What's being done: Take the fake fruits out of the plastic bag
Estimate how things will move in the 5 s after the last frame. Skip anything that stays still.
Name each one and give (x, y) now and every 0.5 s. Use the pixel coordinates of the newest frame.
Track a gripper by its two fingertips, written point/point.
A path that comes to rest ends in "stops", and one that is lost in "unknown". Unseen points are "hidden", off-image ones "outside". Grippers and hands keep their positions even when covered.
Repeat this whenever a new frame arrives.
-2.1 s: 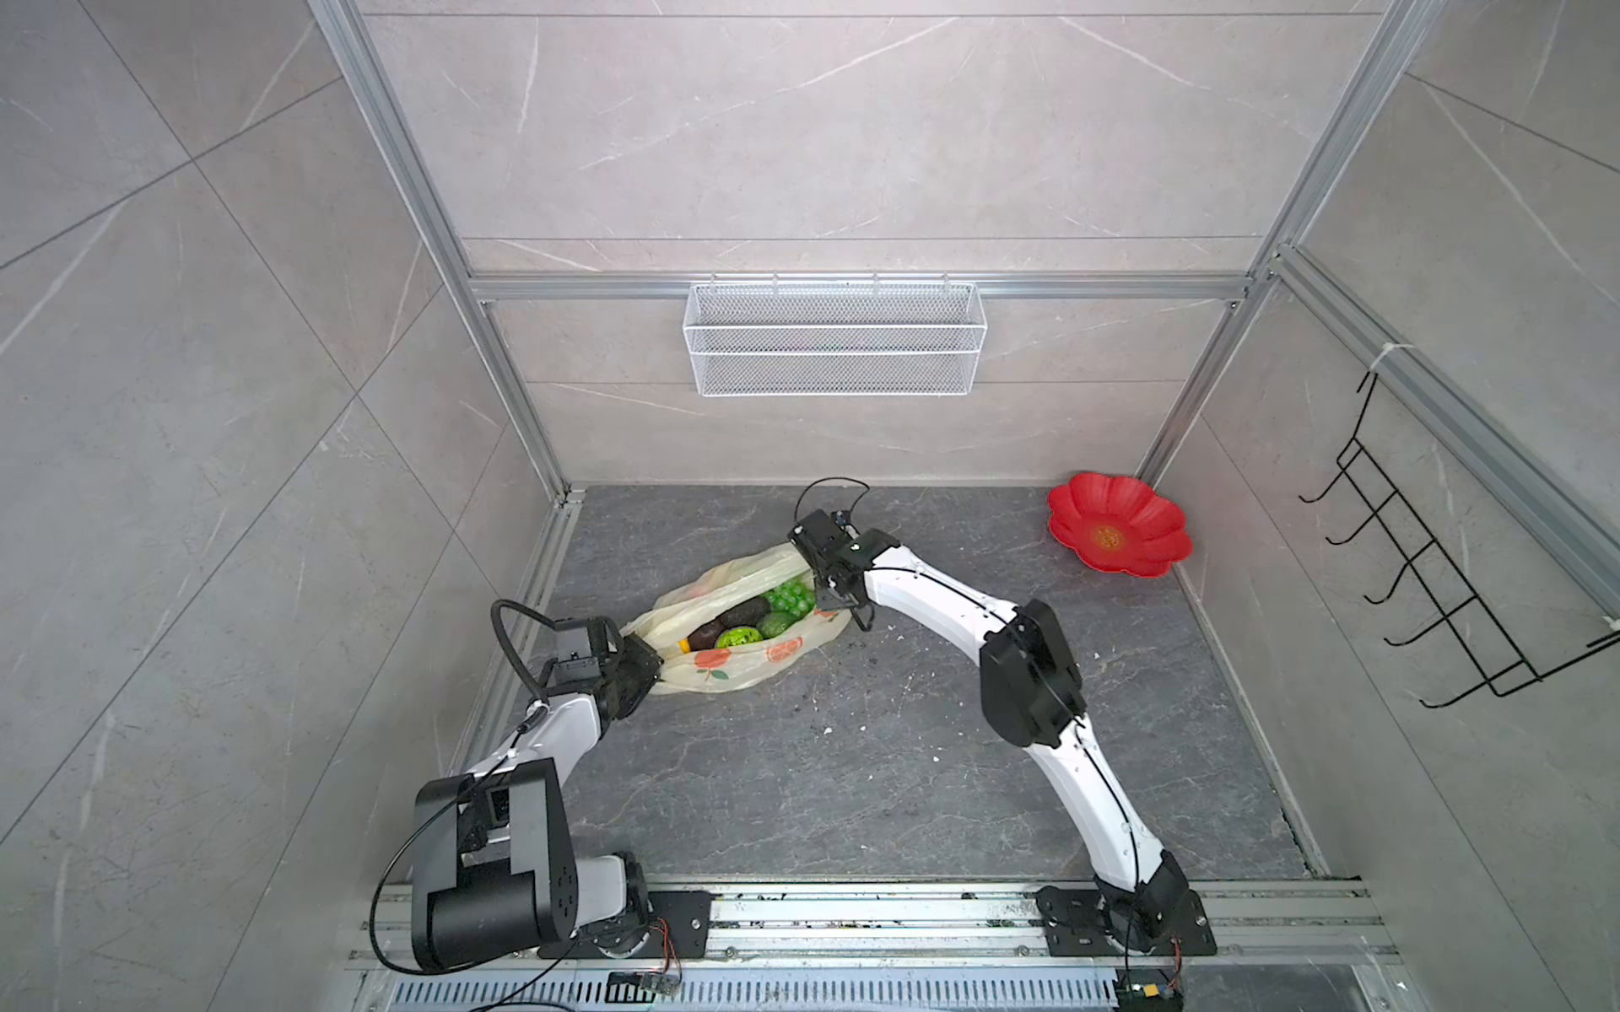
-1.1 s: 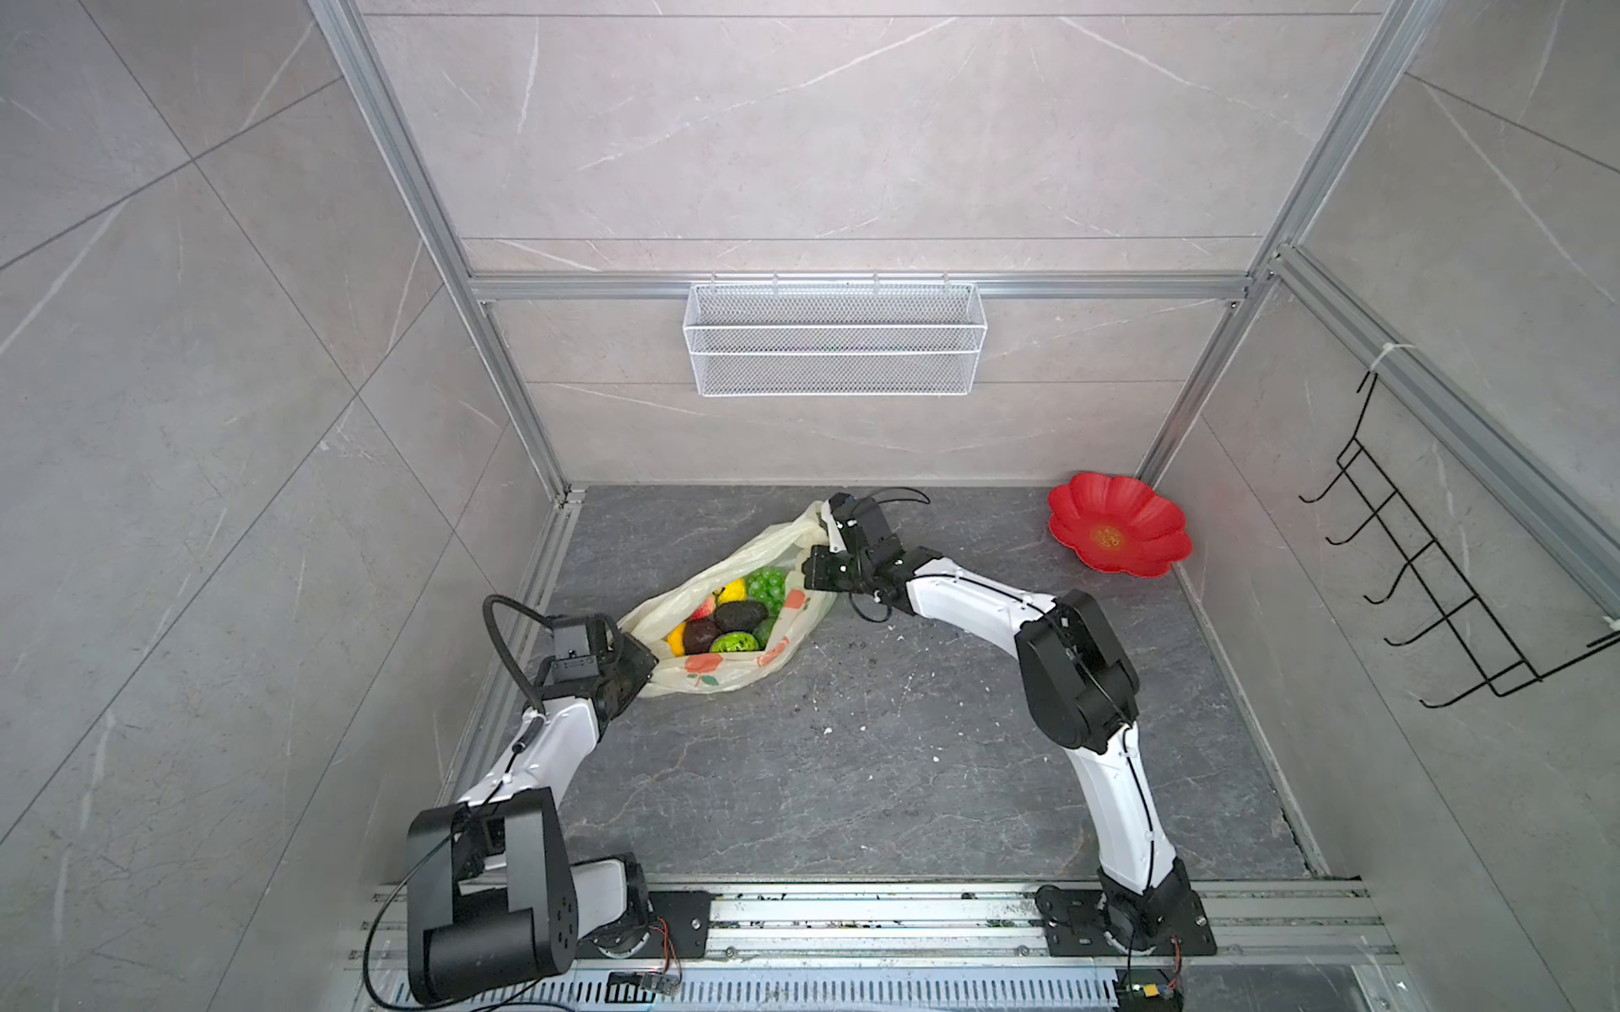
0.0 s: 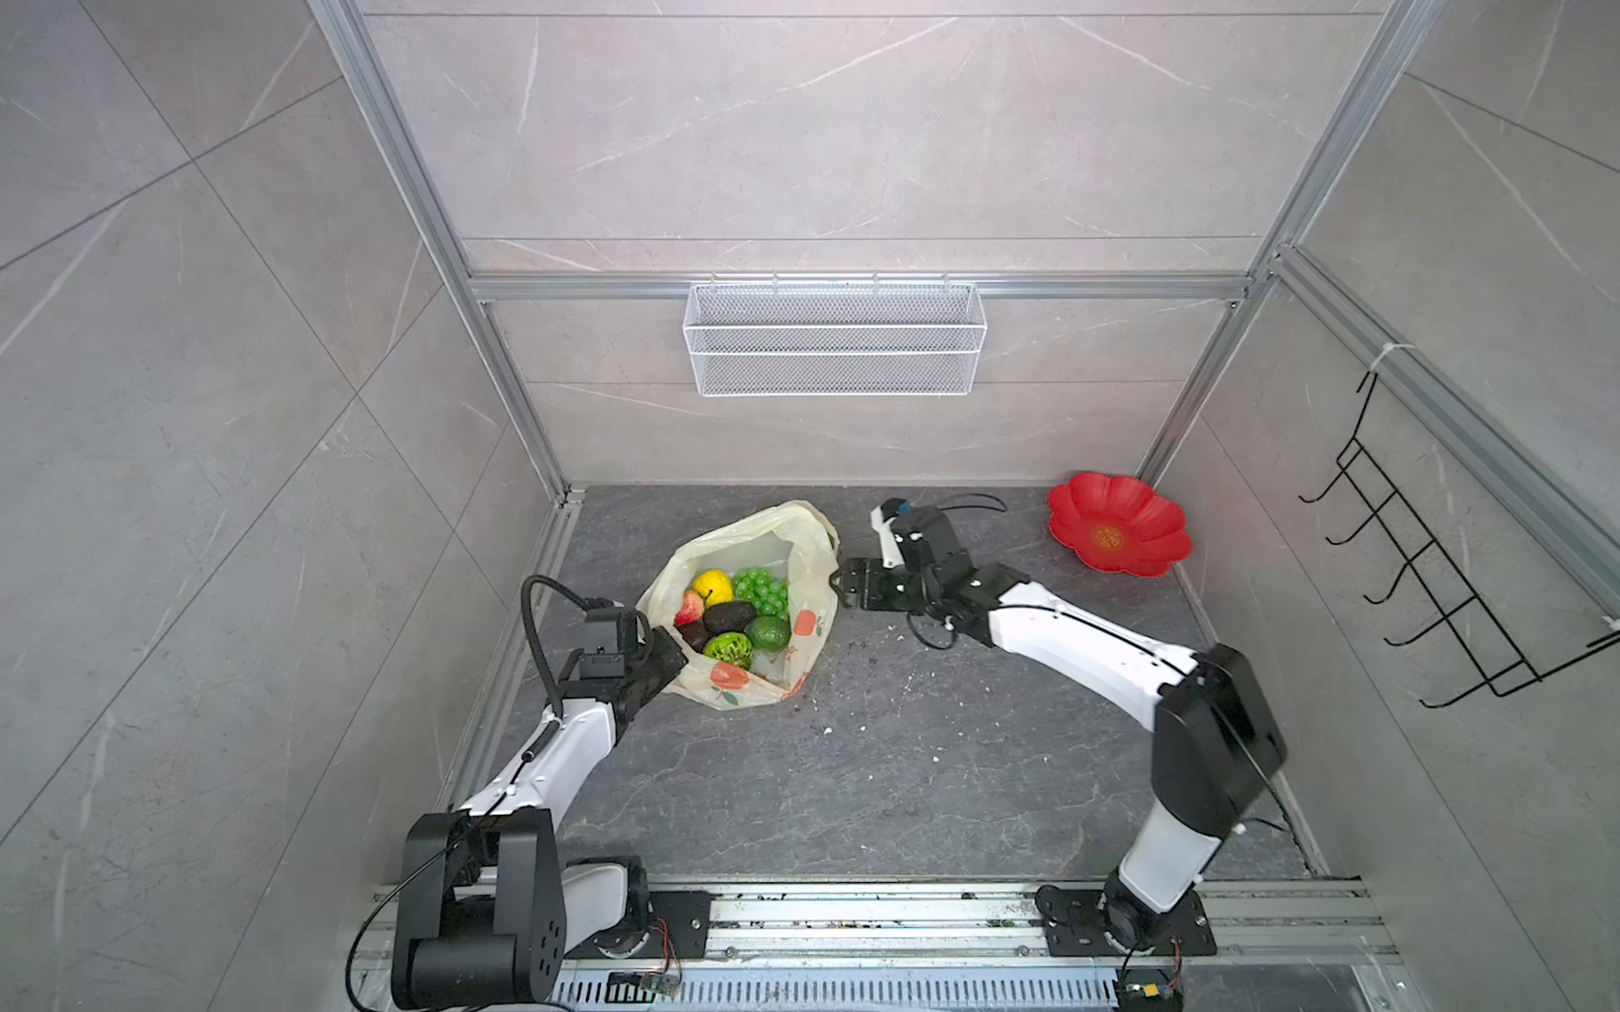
red flower-shaped bowl: (1119, 524) (1119, 524) (1119, 524) (1119, 524) (1115, 522) (1088, 524) (1033, 566) (980, 615) (941, 672) (924, 695) (911, 713)
dark brown round fruit: (694, 635) (694, 635) (694, 635) (694, 635) (694, 635) (694, 636) (697, 641) (699, 646) (702, 652) (704, 661) (706, 667)
left gripper: (678, 650)/(683, 658) (678, 650)/(683, 658) (678, 650)/(683, 658) (678, 650)/(683, 658) (678, 650)/(683, 658) (679, 652)/(684, 660) (682, 663)/(687, 670) (684, 672)/(689, 680) (686, 682)/(691, 689) (686, 699)/(691, 707) (687, 711)/(692, 718)
right gripper: (833, 572)/(838, 597) (1007, 552)/(997, 577) (1057, 553)/(1058, 574) (1096, 554)/(1105, 571) (1093, 554)/(1101, 566) (1088, 563)/(1092, 573) (1059, 606)/(1058, 616) (1031, 654)/(1026, 664) (1007, 706)/(1002, 716) (993, 720)/(988, 730) (972, 720)/(968, 734)

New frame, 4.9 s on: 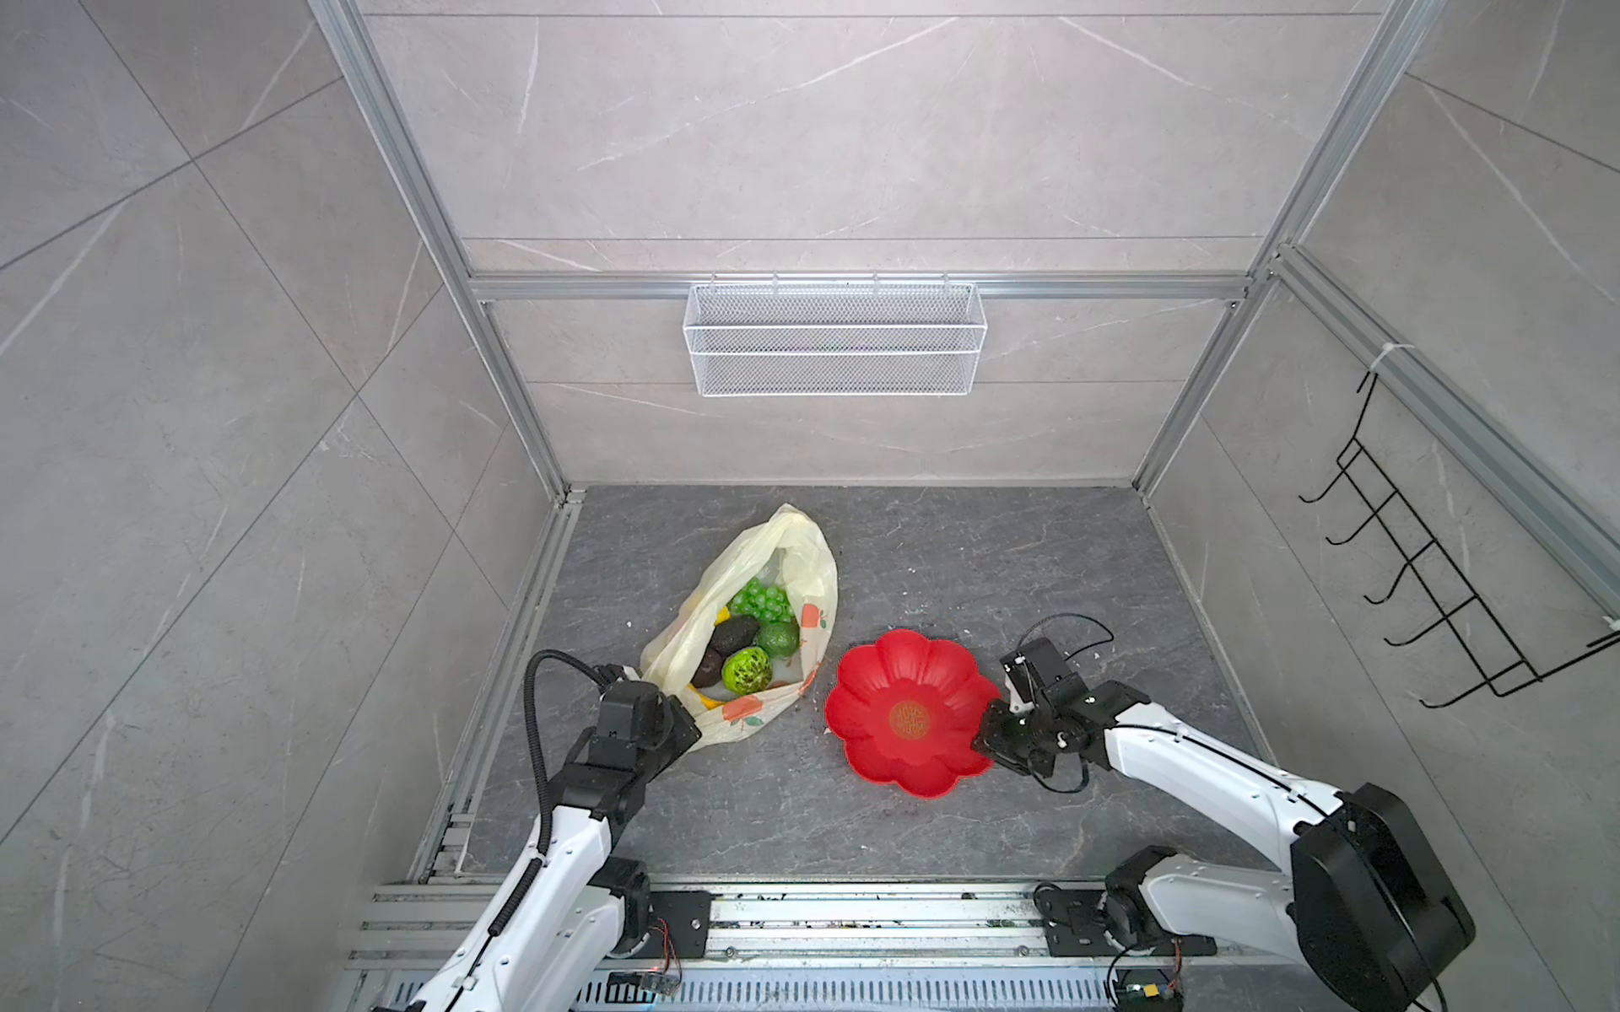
bumpy light green fruit: (747, 670) (745, 668) (744, 668) (744, 670) (742, 670) (742, 668) (745, 664) (756, 662) (802, 670) (840, 680) (878, 691)
right gripper: (982, 731)/(977, 741) (934, 676)/(931, 705) (806, 641)/(808, 674) (721, 640)/(739, 670) (709, 660)/(737, 683) (716, 658)/(747, 681) (722, 656)/(752, 677) (738, 649)/(764, 675) (792, 655)/(812, 686) (830, 665)/(849, 698) (868, 676)/(886, 711)

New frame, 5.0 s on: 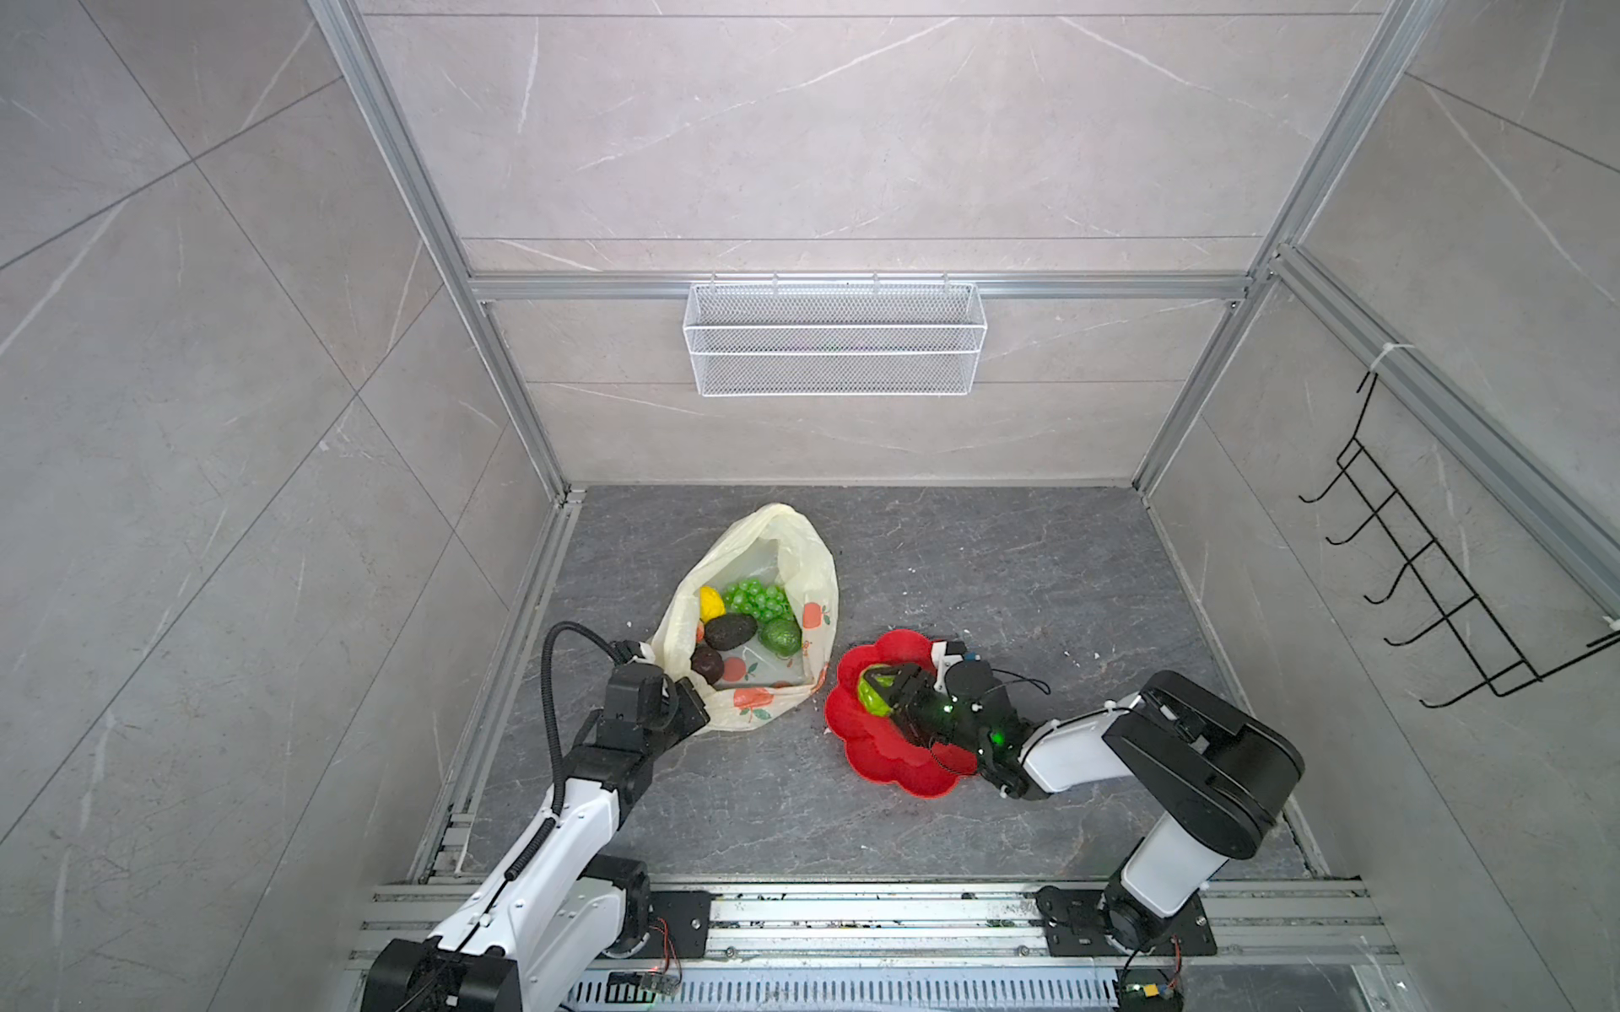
right gripper: (868, 676)/(886, 711) (868, 676)/(886, 711) (880, 673)/(896, 715) (898, 671)/(921, 716) (847, 656)/(870, 696) (778, 639)/(799, 670) (756, 641)/(781, 663) (752, 643)/(780, 661) (750, 647)/(778, 664) (761, 642)/(789, 660) (777, 634)/(804, 654)

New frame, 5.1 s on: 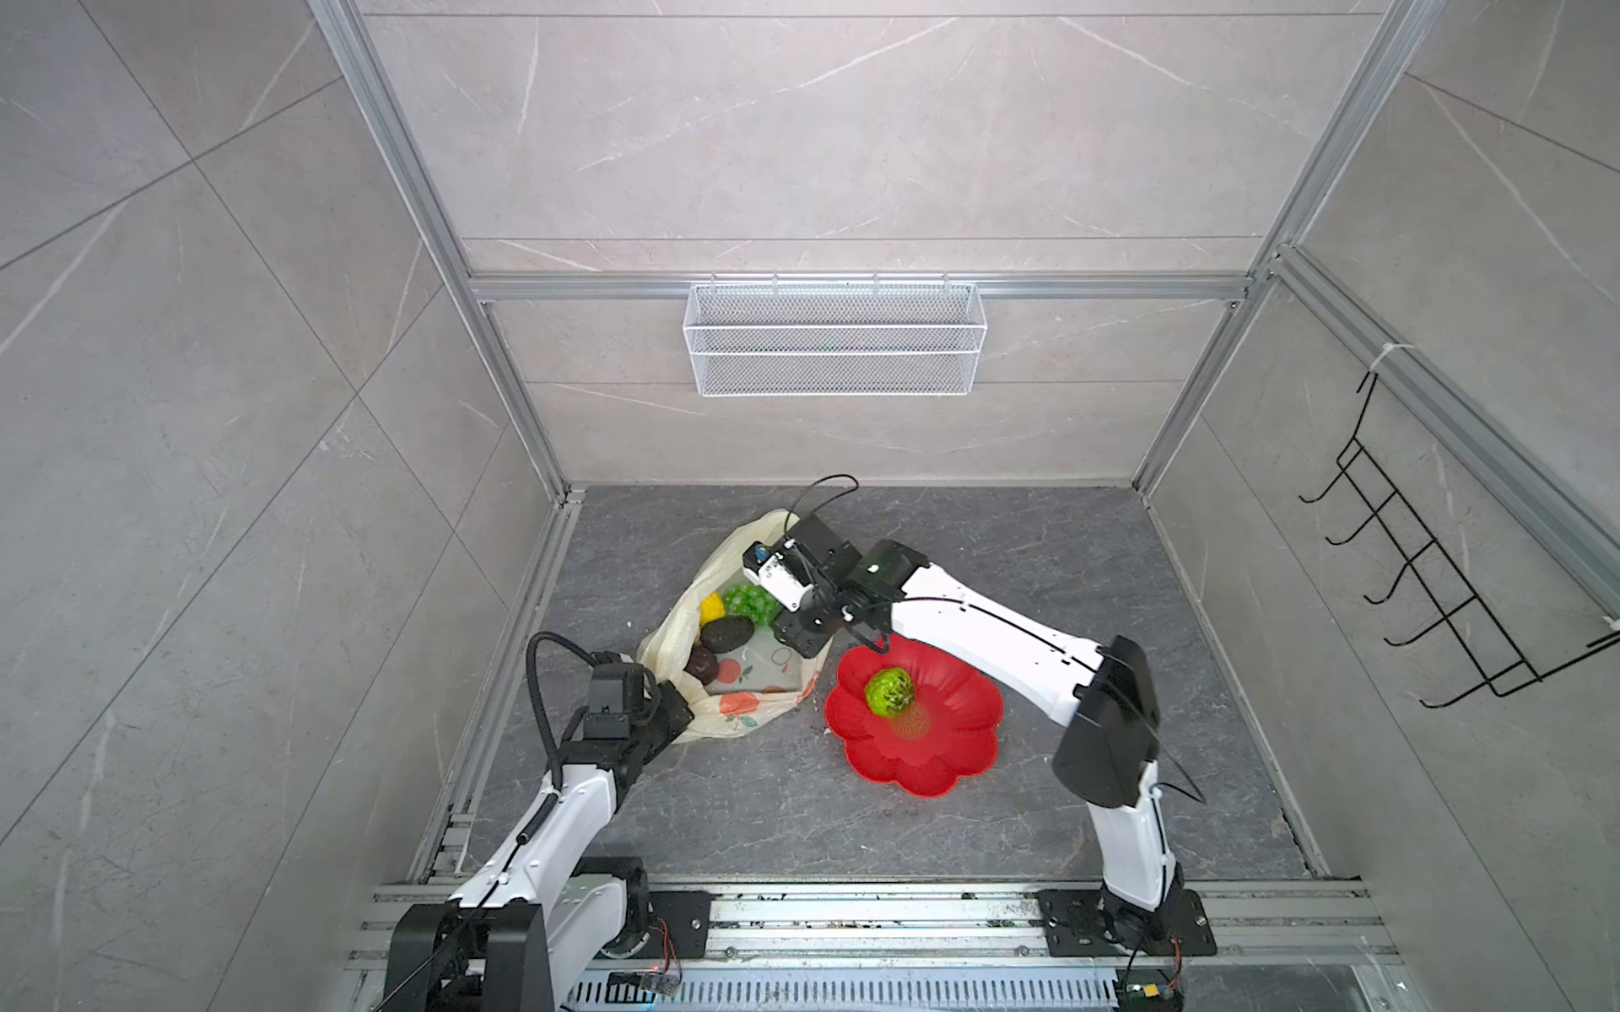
left gripper: (678, 701)/(683, 708) (678, 701)/(683, 708) (678, 701)/(683, 708) (678, 701)/(683, 708) (678, 701)/(683, 708) (678, 701)/(683, 708) (682, 697)/(691, 713) (688, 691)/(704, 721) (696, 622)/(709, 653) (682, 636)/(691, 655) (668, 650)/(673, 658)
right gripper: (780, 632)/(807, 653) (877, 656)/(903, 680) (913, 667)/(939, 692) (909, 670)/(934, 693) (904, 681)/(929, 701) (902, 679)/(931, 703) (874, 669)/(901, 700) (828, 655)/(850, 693) (813, 643)/(833, 681) (782, 634)/(799, 668) (752, 625)/(764, 655)

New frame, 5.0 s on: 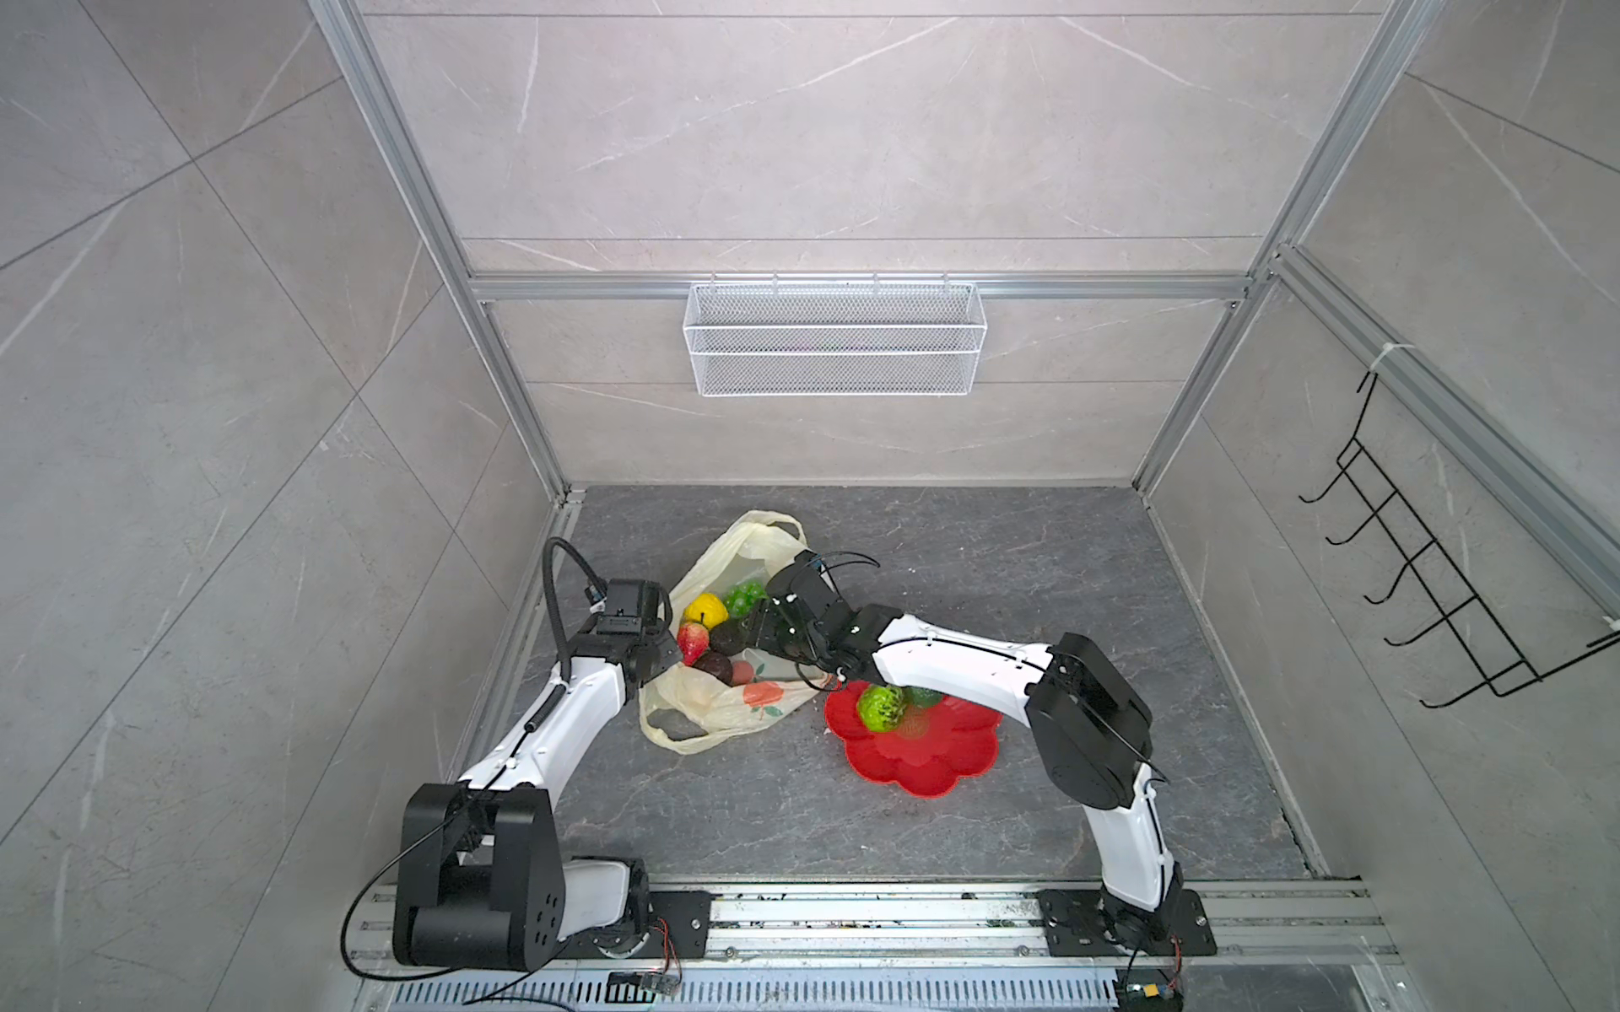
black avocado: (732, 635) (733, 640) (734, 645) (746, 641) (757, 637) (811, 655) (905, 711) (942, 749) hidden hidden hidden
left gripper: (668, 650)/(673, 658) (671, 668)/(676, 676) (673, 686)/(678, 693) stops
right gripper: (752, 625)/(764, 655) (735, 631)/(751, 660) (719, 638)/(737, 665) (732, 633)/(748, 661) (744, 628)/(760, 656) (797, 644)/(811, 674) (892, 697)/(904, 731) (927, 731)/(938, 766) (916, 723)/(929, 757) (906, 715)/(921, 748) (896, 700)/(911, 736)

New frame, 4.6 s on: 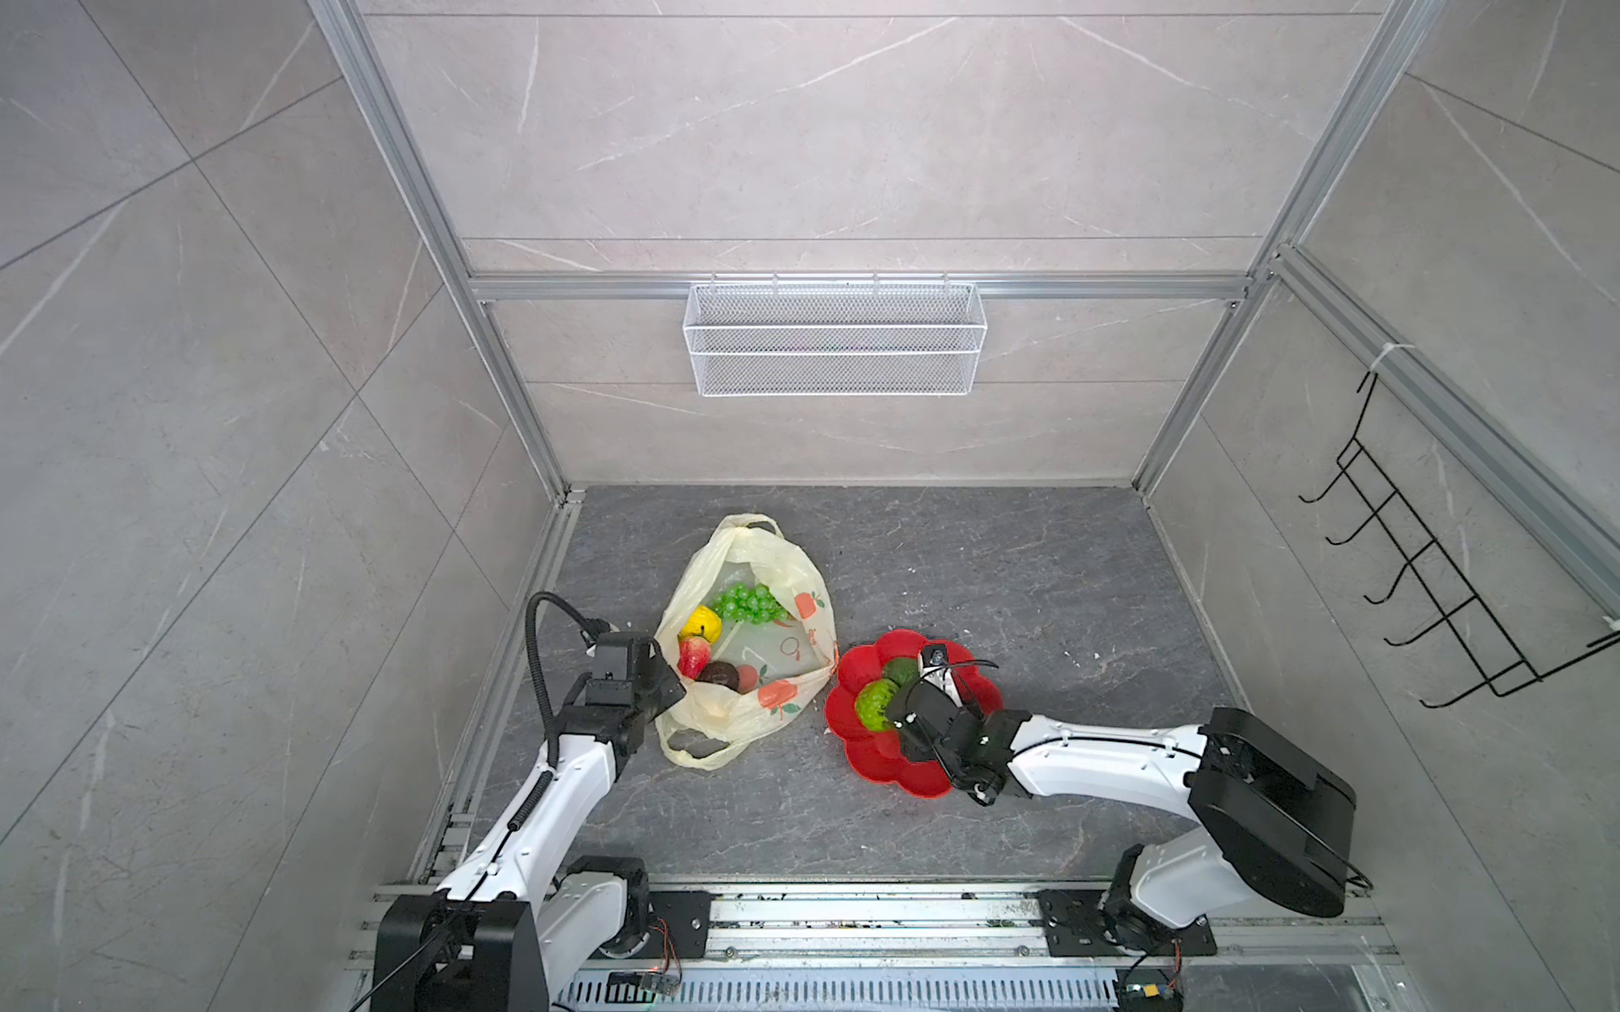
yellow fruit: (701, 625) (702, 625) (704, 625) (699, 630) (694, 638) (694, 638) (702, 636) (709, 635) (711, 635) (720, 636) (742, 642)
right gripper: (904, 713)/(919, 746) (894, 697)/(909, 734) (883, 681)/(899, 721) (742, 635)/(759, 670) (686, 630)/(711, 658) (678, 628)/(705, 656) (690, 625)/(714, 653) (697, 625)/(720, 653) (699, 625)/(721, 653) (710, 627)/(734, 655) (735, 636)/(760, 664)

